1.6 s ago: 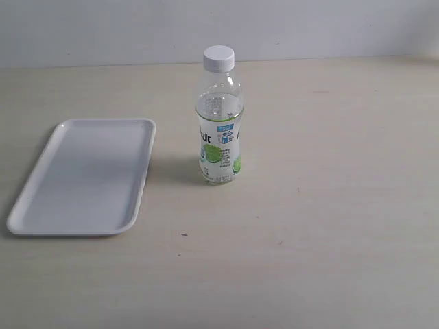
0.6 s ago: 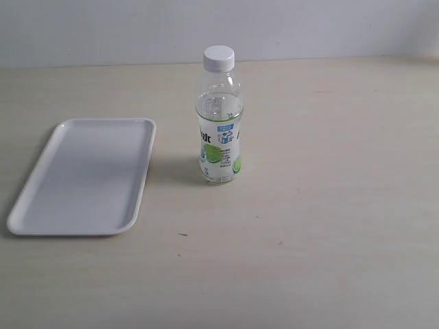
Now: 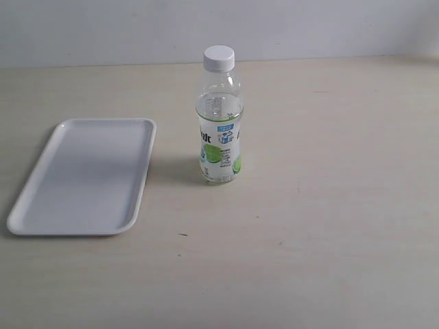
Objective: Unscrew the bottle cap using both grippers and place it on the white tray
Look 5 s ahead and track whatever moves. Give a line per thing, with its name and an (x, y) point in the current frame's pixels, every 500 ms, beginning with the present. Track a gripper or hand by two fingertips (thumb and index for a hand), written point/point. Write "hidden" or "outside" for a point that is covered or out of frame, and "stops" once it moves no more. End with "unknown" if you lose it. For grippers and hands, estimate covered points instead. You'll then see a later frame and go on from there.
robot's left gripper: outside outside outside outside outside/(69, 4) outside/(69, 4) outside/(70, 4) outside/(70, 4) outside/(70, 4) outside/(70, 4) outside/(77, 11)
robot's right gripper: outside outside outside outside (311, 82)/(340, 58) (247, 173)/(261, 134) (234, 147)/(252, 114) (208, 138)/(229, 105) (202, 146)/(224, 118) (200, 137)/(222, 112) (202, 137)/(217, 118)

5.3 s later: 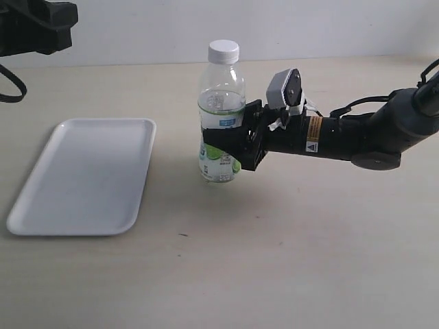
clear plastic bottle with lime label: (222, 121) (222, 124) (223, 127) (225, 127) (227, 132) (209, 134) stops
white bottle cap: (224, 52) (220, 56) (216, 61) (211, 61) (206, 69) (178, 81) stops
robot's left gripper: outside/(77, 10) outside/(100, 11) outside/(141, 18) outside/(164, 45) (191, 1)/(194, 54) (190, 35)/(189, 82) (181, 53)/(180, 95) (181, 65)/(179, 101) (183, 67)/(179, 103) (188, 61)/(183, 95) (188, 63)/(183, 98)
robot's right gripper: (202, 136)/(217, 117) (208, 144)/(220, 118) (210, 153)/(219, 125) (213, 151)/(222, 126) (216, 156)/(224, 129) (203, 161)/(210, 130) stops

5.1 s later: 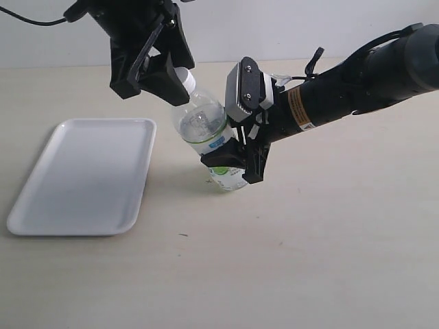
white bottle cap: (179, 82) (180, 82) (181, 82) (193, 84) (198, 82) (199, 77) stops
human hand: outside outside outside (433, 181)/(381, 150) (434, 182)/(396, 151) (437, 183)/(420, 152) outside outside outside outside outside
robot's left gripper: (188, 67)/(183, 102) (183, 70)/(179, 99) (182, 70)/(180, 98) (183, 73)/(196, 92) (194, 70)/(195, 70) (168, 9)/(208, 33) (178, 42)/(217, 79) (176, 54)/(213, 90) (186, 52)/(218, 80) (183, 62)/(215, 89) (187, 44)/(223, 61)

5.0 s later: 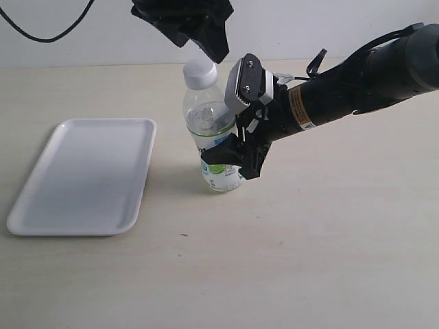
clear plastic bottle with lime label: (212, 132) (212, 132) (212, 132) (212, 132) (212, 132) (212, 132) (210, 132) (207, 132) (202, 134) stops
white bottle cap: (200, 74) (200, 74) (200, 74) (200, 74) (199, 73) (198, 73) (195, 72) (191, 72) (185, 77) (178, 76) (179, 76)
robot's left gripper: (187, 44)/(223, 61) (190, 48)/(225, 64) (186, 55)/(221, 72) (183, 65)/(217, 82) (191, 69)/(215, 80) (189, 72)/(218, 77) (183, 80)/(217, 70) (178, 81)/(213, 70) (166, 66)/(229, 68) (140, 30)/(192, 57) (170, 27)/(215, 55)
robot's right gripper: (204, 159)/(212, 130) (204, 160)/(212, 130) (204, 160)/(212, 130) (204, 160)/(212, 130) (204, 159)/(212, 130) (204, 159)/(212, 130) (202, 161)/(210, 131) (197, 162)/(207, 131) (195, 164)/(204, 133) stops

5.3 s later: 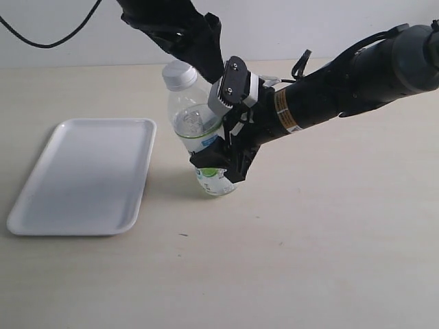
robot's left gripper: (175, 51)/(217, 79) (167, 64)/(199, 95) (160, 62)/(190, 94) (161, 62)/(191, 94) (164, 66)/(189, 92) (166, 56)/(193, 87) (166, 58)/(189, 85) (169, 61)/(193, 87) (174, 71)/(192, 91) (171, 63)/(193, 87) (173, 66)/(190, 84)

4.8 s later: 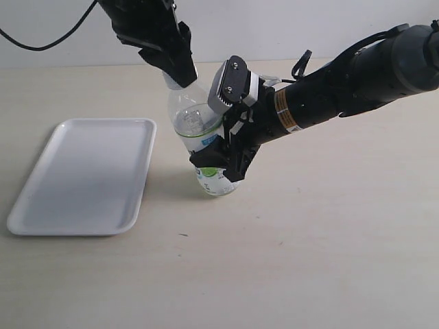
robot's left gripper: (173, 65)/(190, 84) (171, 67)/(192, 82) (166, 73)/(197, 76) (164, 78)/(198, 70) (164, 78)/(198, 70) (152, 75)/(207, 72) (151, 66)/(198, 81) (160, 59)/(192, 89) (164, 58)/(188, 91) (171, 65)/(185, 86) (170, 67)/(189, 84)

